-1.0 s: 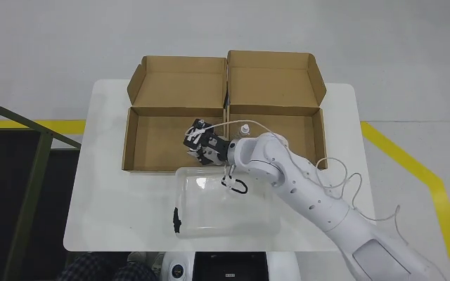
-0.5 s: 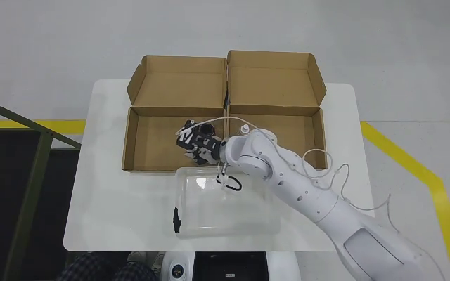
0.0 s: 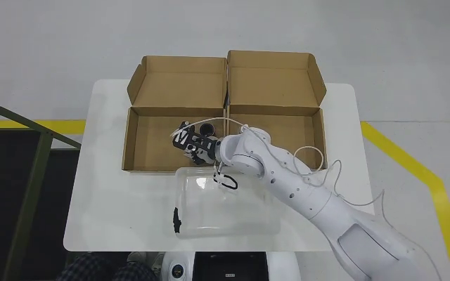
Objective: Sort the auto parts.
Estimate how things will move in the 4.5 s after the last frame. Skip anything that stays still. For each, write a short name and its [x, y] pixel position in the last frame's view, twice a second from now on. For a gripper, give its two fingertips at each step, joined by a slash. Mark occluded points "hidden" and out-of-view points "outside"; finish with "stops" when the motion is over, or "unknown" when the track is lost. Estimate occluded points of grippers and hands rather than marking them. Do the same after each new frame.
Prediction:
robot's right gripper: [186, 153]/[191, 143] [186, 153]/[191, 143] [184, 155]/[191, 142] [174, 151]/[182, 134] [190, 148]/[202, 127] [237, 143]/[261, 116] [277, 155]/[319, 126] [309, 166]/[356, 145] [327, 176]/[376, 159] [327, 176]/[376, 159]

